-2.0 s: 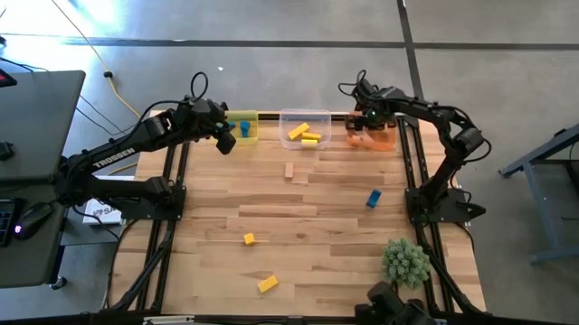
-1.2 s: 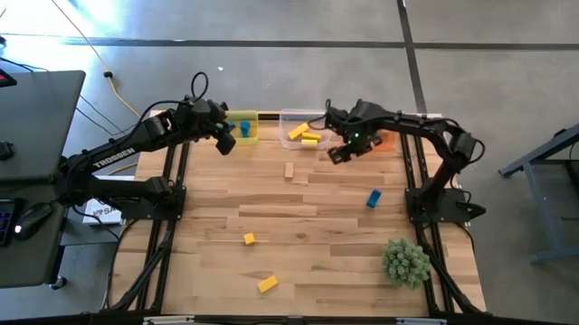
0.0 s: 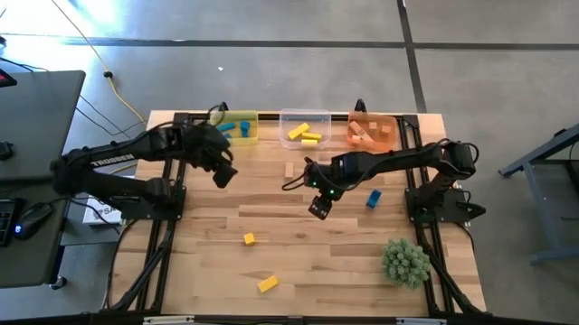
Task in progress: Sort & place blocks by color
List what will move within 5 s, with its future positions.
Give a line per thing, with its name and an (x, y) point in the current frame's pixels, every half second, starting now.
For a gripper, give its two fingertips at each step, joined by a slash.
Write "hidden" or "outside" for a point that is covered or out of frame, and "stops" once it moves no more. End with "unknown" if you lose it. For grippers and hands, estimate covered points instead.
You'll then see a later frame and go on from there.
small yellow cube: (249, 238) (249, 238) (249, 238) (251, 238) (253, 237) hidden hidden hidden hidden hidden (286, 141)
robot's left gripper: (232, 165)/(237, 172) (233, 189)/(238, 197) (239, 211)/(243, 222) (247, 230)/(249, 240) (249, 230)/(252, 241) (247, 233)/(250, 244) (249, 234)/(251, 243) (253, 239)/(254, 245) (267, 211)/(268, 217) (278, 173)/(280, 178) (289, 140)/(291, 144)
robot's right gripper: (318, 207)/(323, 198) (318, 207)/(323, 197) (317, 205)/(322, 195) (314, 205)/(319, 195) (312, 205)/(317, 196) (312, 205)/(317, 196) (311, 205)/(316, 196) (308, 204)/(313, 195) (307, 190)/(313, 182) (309, 172)/(316, 166) (304, 163)/(312, 157)

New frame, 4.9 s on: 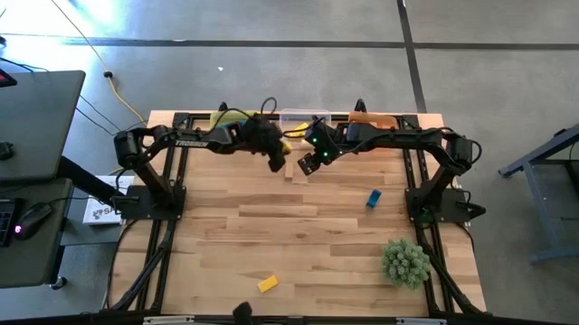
small yellow cube: (286, 145) (284, 122) (292, 106) (293, 118) (295, 131) stops
robot's left gripper: (286, 147)/(289, 151) (284, 122)/(287, 127) (293, 104)/(295, 109) (289, 121)/(292, 126) (289, 121)/(293, 129) (287, 114)/(292, 123) (285, 105)/(290, 115) (286, 107)/(291, 117) stops
robot's right gripper: (306, 165)/(314, 160) (300, 154)/(308, 149) (300, 144)/(309, 141) (301, 143)/(310, 141) (308, 154)/(317, 153) (325, 176)/(335, 174) (352, 183)/(362, 178) (371, 185)/(382, 179) (375, 196)/(387, 196) (370, 198)/(381, 202) (369, 198)/(379, 204)

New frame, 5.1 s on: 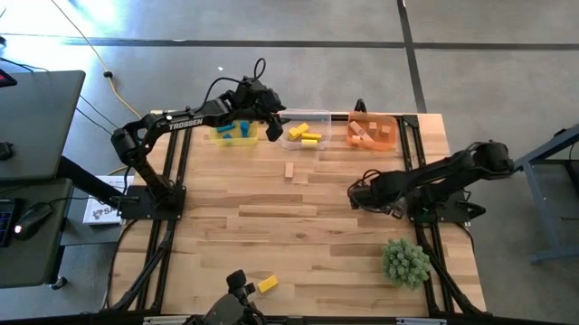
blue block: hidden hidden hidden hidden hidden (315, 180) (312, 191) (311, 194) (310, 195) (307, 187) (298, 169)
robot's left gripper: (286, 109)/(290, 120) (286, 109)/(290, 120) (286, 109)/(290, 120) (285, 116)/(289, 126) (298, 149)/(298, 160) (303, 170)/(302, 181) (304, 185)/(303, 195) (308, 192)/(308, 202) (308, 191)/(308, 200) (308, 192)/(307, 198) (303, 183)/(303, 189)
robot's right gripper: (368, 199)/(378, 205) (368, 201)/(376, 206) (364, 203)/(370, 205) (343, 195)/(349, 195) (328, 178)/(333, 175) (319, 186)/(322, 182) (318, 198)/(319, 193) (315, 201)/(316, 196) (315, 201)/(316, 196) (315, 199)/(316, 193) (313, 191)/(316, 177)

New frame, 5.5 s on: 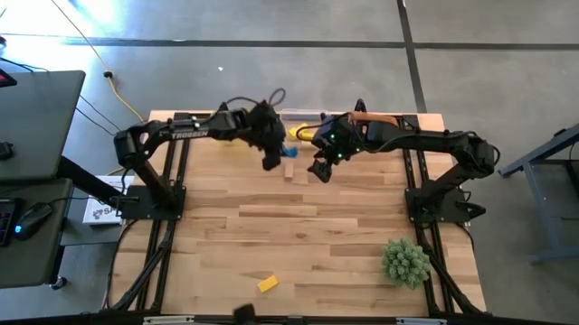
blue block: (289, 152) (266, 129) (249, 120) (247, 120) (247, 123) (249, 126) stops
robot's left gripper: (285, 149)/(286, 155) (259, 125)/(262, 130) (243, 120)/(246, 124) (239, 118)/(243, 123) (239, 118)/(243, 123) (238, 110)/(242, 116) (233, 114)/(240, 122) (239, 131)/(245, 139) (245, 154)/(250, 163) (247, 192)/(254, 202) (246, 225)/(253, 235)
robot's right gripper: (308, 171)/(314, 159) (302, 150)/(310, 139) (307, 136)/(316, 126) (310, 129)/(321, 120) (308, 133)/(319, 125) (305, 140)/(315, 131) (306, 138)/(316, 130) (306, 138)/(316, 129) (307, 146)/(317, 137) (310, 150)/(320, 142) (313, 149)/(324, 141)

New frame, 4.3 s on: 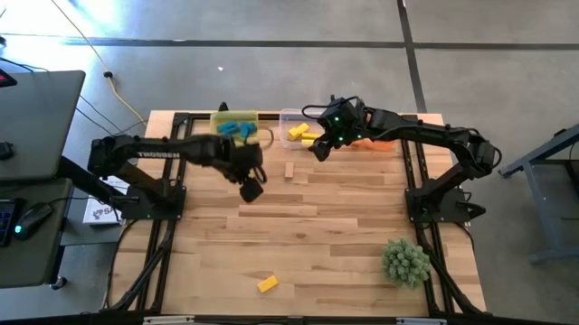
long yellow block: (268, 283) (268, 283) (268, 283) (268, 283) (268, 283) (268, 283) (268, 283) (270, 283) (270, 281) (270, 278) (273, 265)
robot's left gripper: (248, 177)/(255, 187) (246, 213)/(253, 223) (250, 246)/(257, 257) (257, 262)/(263, 273) (259, 274)/(264, 285) (262, 278)/(267, 290) (264, 276)/(269, 288) (267, 280)/(272, 292) (265, 276)/(269, 286) (269, 266)/(271, 274) (271, 265)/(273, 272)
robot's right gripper: (308, 149)/(317, 140) (313, 149)/(323, 141) (312, 153)/(323, 145) (311, 157)/(323, 150) (312, 157)/(325, 151) (313, 164)/(326, 157) (313, 164)/(326, 157) (313, 165)/(326, 159) (313, 166)/(326, 159) (313, 166)/(326, 159) (312, 172)/(323, 164)

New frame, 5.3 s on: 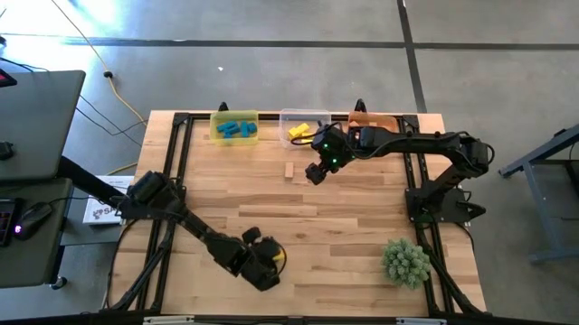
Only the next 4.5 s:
long yellow block: (275, 256) (287, 219) (289, 161) (291, 130) (295, 122) (299, 124) (302, 126) stops
robot's left gripper: (274, 253)/(276, 259) (282, 215)/(285, 221) (289, 161)/(291, 166) (288, 129)/(290, 134) (292, 117)/(294, 123) (291, 119)/(294, 125) (288, 118)/(293, 126) (286, 134)/(292, 140) (283, 148)/(292, 153) (280, 156)/(290, 159)
robot's right gripper: (307, 176)/(317, 168) (304, 165)/(313, 157) (307, 134)/(318, 129) (310, 125)/(322, 122) (311, 123)/(324, 121) stops

